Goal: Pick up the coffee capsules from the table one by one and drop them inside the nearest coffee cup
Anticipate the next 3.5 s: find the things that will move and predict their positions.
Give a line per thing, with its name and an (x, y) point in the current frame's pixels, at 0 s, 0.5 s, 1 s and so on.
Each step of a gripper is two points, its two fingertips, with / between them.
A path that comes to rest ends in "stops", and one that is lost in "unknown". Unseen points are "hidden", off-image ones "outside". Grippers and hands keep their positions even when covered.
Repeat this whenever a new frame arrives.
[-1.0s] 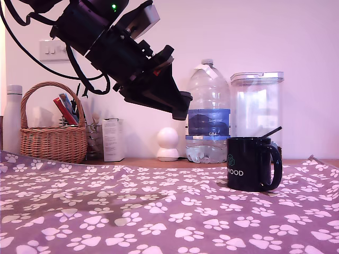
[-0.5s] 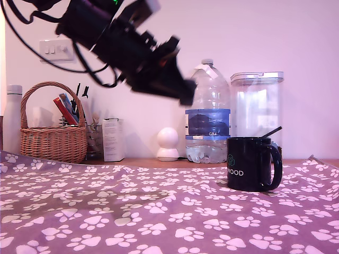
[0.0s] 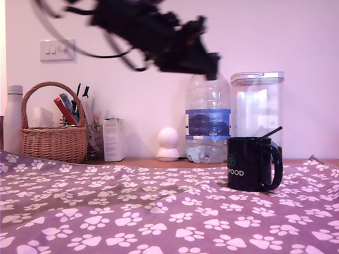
dark coffee capsule: (212, 66) (242, 71) (245, 112) (243, 129) (246, 134) hidden hidden hidden
black robot gripper: (216, 71)/(212, 70) (246, 76)/(242, 77) (249, 116)/(244, 116) (247, 133)/(242, 133) (251, 129)/(237, 130) (255, 123)/(238, 124) (247, 25)/(238, 24) outside

